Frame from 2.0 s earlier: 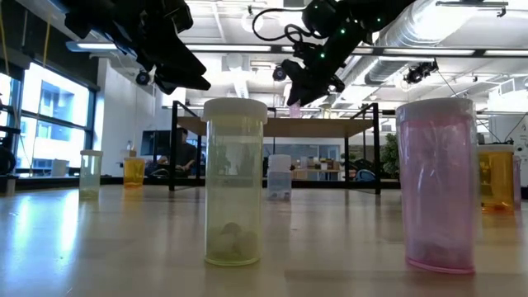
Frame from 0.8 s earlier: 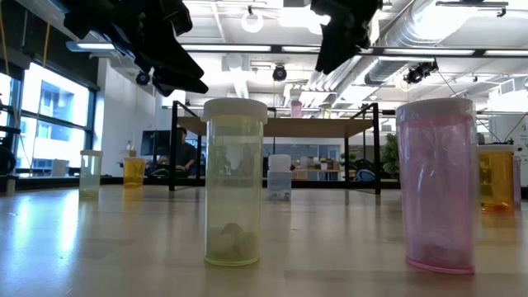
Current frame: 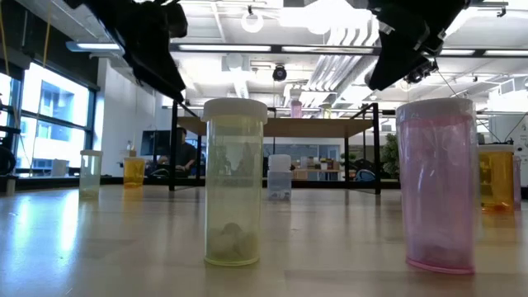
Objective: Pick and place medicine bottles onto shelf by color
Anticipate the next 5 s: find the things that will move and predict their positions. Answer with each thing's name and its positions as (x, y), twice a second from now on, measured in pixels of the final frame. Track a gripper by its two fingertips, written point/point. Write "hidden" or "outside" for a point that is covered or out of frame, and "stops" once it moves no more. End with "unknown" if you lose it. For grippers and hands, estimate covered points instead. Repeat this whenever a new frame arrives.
robot's left gripper: (181, 102)/(182, 91) (131, 107)/(136, 106) (114, 110)/(130, 114) (106, 126)/(125, 129) (126, 140)/(145, 139) (125, 141)/(147, 138) (124, 149)/(147, 149) (123, 157)/(146, 159) (123, 159)/(146, 160) stops
robot's right gripper: (371, 89)/(378, 90) (372, 92)/(380, 92) (369, 90)/(377, 91) (369, 90)/(377, 91) (368, 89)/(375, 90) (359, 83)/(366, 85) stops

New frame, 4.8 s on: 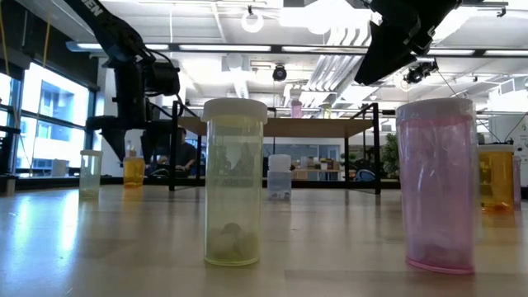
orange pill bottle: (134, 172) (131, 170) (129, 169) (126, 167) (123, 159) (111, 149) (105, 141) (114, 137) (126, 130) (140, 116) (155, 97)
robot's left gripper: (124, 161)/(146, 163) (127, 161)/(143, 163) (121, 162)/(136, 164) (119, 156)/(134, 158) (118, 149)/(133, 149) (96, 138)/(112, 139) (101, 132)/(114, 131) (107, 129)/(118, 125) (124, 123)/(133, 114) (130, 118)/(139, 108) (152, 94)/(161, 81)
robot's right gripper: (357, 82)/(364, 84) (357, 82)/(364, 84) (357, 82)/(364, 84) (357, 82)/(364, 84) (357, 81)/(364, 84) (357, 81)/(364, 84) (356, 81)/(364, 84) (355, 80)/(362, 83) (339, 66)/(344, 74) (298, 27)/(302, 46) (274, 0)/(281, 18)

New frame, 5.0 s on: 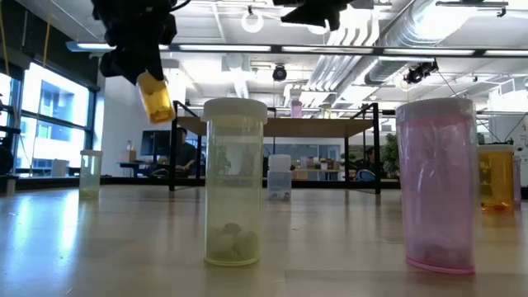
orange pill bottle: (155, 97) (156, 97) (155, 96) (159, 90) (170, 82) (183, 73) (185, 72) stops
robot's left gripper: (152, 94)/(161, 81) (153, 94)/(161, 82) (152, 91)/(159, 79) (153, 86)/(159, 74) (169, 77)/(175, 62) (179, 71)/(184, 55) (180, 69)/(185, 53) (183, 68)/(188, 50) (183, 69)/(188, 50) (182, 69)/(186, 48) (182, 69)/(185, 47)
robot's right gripper: (274, 0)/(281, 18) (244, 25)/(251, 42) (207, 65)/(216, 74) (172, 63)/(185, 75) (175, 68)/(188, 81) stops

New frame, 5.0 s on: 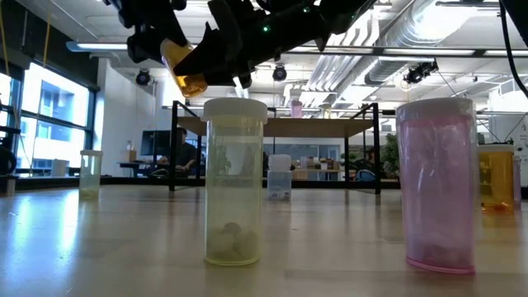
orange pill bottle: (184, 68) (184, 67) (186, 64) (204, 53) (233, 33) (246, 43) (248, 71) (256, 78) (266, 80) (261, 99) (254, 102)
robot's left gripper: (182, 69)/(185, 47) (180, 69)/(181, 43) (173, 60)/(173, 36) (168, 50)/(163, 24) (187, 68)/(182, 51) (208, 73)/(206, 54) (204, 82)/(203, 67) stops
robot's right gripper: (177, 70)/(185, 79) (178, 68)/(186, 78) (179, 68)/(188, 77) (200, 55)/(209, 63) (225, 42)/(234, 49) (250, 30)/(257, 36) (241, 76)/(250, 80) (259, 90)/(266, 93) (257, 84)/(266, 90) (250, 104)/(261, 110) (245, 112)/(256, 116)

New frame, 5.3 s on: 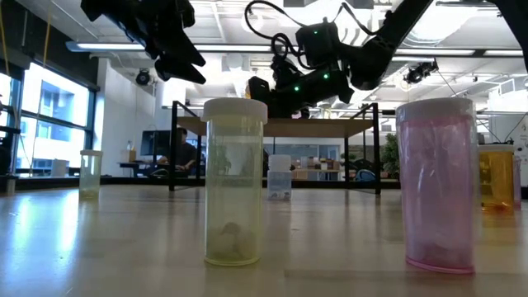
robot's right gripper: (244, 113)/(257, 117) (245, 112)/(259, 116) (249, 106)/(262, 111) (256, 72)/(268, 80) (258, 52)/(262, 55) (251, 71)/(251, 72) (249, 81)/(249, 81) (251, 86)/(251, 86) (251, 83)/(251, 83) (253, 64)/(253, 64) (253, 95)/(253, 95)

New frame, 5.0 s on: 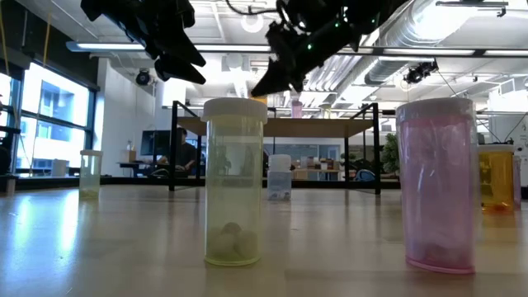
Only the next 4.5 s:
robot's left gripper: (205, 82)/(204, 66) (205, 82)/(205, 66) (205, 82)/(205, 66) (204, 83)/(203, 67) (203, 83)/(203, 67) (199, 88)/(198, 72) (199, 87)/(198, 72) (205, 72)/(200, 50) (207, 77)/(197, 50) (206, 89)/(199, 69)
robot's right gripper: (253, 95)/(253, 95) (257, 106)/(257, 106) (260, 103)/(260, 103) (262, 101)/(262, 101) (289, 77)/(289, 77) (323, 107)/(323, 107) (351, 118)/(351, 118) (347, 88)/(347, 88) (332, 100)/(330, 110) (305, 151)/(306, 157)

